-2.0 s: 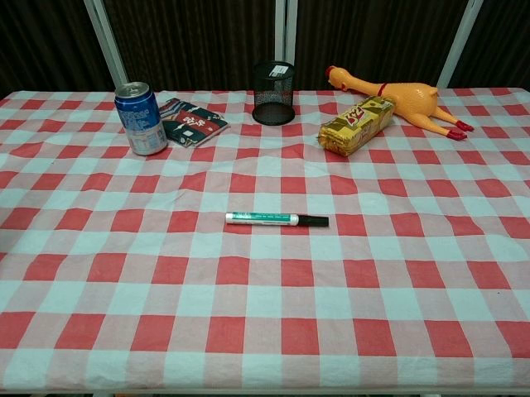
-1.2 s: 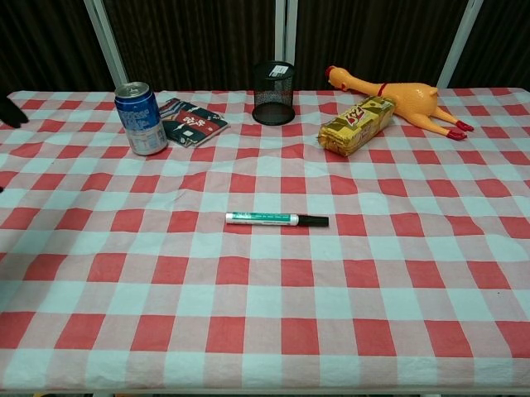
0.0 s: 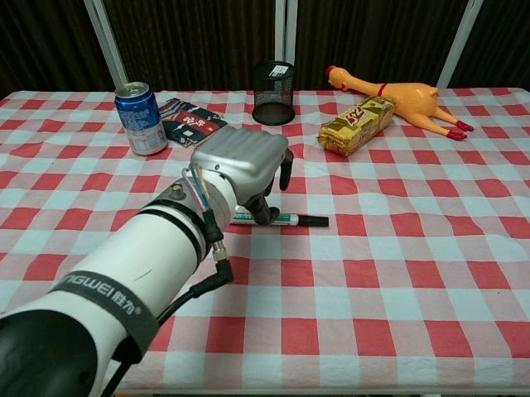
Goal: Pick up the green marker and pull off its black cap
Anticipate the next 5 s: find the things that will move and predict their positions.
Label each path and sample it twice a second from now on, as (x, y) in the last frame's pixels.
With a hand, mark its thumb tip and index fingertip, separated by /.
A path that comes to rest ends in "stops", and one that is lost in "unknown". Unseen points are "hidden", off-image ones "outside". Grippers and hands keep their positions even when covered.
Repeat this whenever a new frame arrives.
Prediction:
green marker: (267, 219) (267, 219) (267, 219) (266, 219) (266, 218) (274, 209) (311, 195) (322, 178) (325, 167) stops
black marker cap: (313, 221) (313, 221) (313, 221) (312, 219) (312, 216) (322, 202) (364, 187) (378, 173) (382, 164) stops
left robot hand: (277, 212)/(283, 188) (264, 222)/(272, 202) (255, 225)/(261, 207) (249, 227)/(255, 212) (250, 229)/(254, 214) (261, 221)/(263, 206) (296, 208)/(297, 191) (306, 191)/(308, 174) (309, 180)/(311, 162) stops
right robot hand: outside outside outside outside outside outside outside (437, 137)/(416, 108) (398, 156)/(378, 133) (387, 169)/(369, 149) (382, 171)/(367, 154)

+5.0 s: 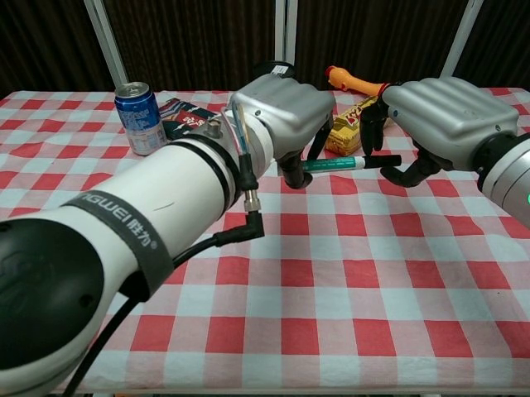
green marker: (324, 165) (323, 166) (321, 164) (316, 161) (303, 160) (279, 164) (274, 163) (269, 162) (258, 178) (237, 200) (236, 202)
black marker cap: (383, 161) (381, 163) (380, 159) (385, 153) (399, 156) (399, 182) (390, 201) (396, 218) stops
left robot hand: (308, 178)/(311, 160) (307, 178)/(309, 161) (306, 177)/(307, 160) (298, 174)/(300, 157) (283, 173)/(285, 155) (262, 177)/(265, 160) (258, 175)/(261, 158) (252, 174)/(256, 158) (242, 189)/(247, 173) (219, 210)/(232, 190) (202, 184)/(229, 138)
right robot hand: (383, 170)/(368, 154) (381, 172)/(366, 155) (380, 168)/(367, 152) (386, 162)/(382, 150) (401, 164)/(416, 157) (401, 189)/(412, 183) (395, 205)/(391, 190) (417, 203)/(388, 155) outside outside outside

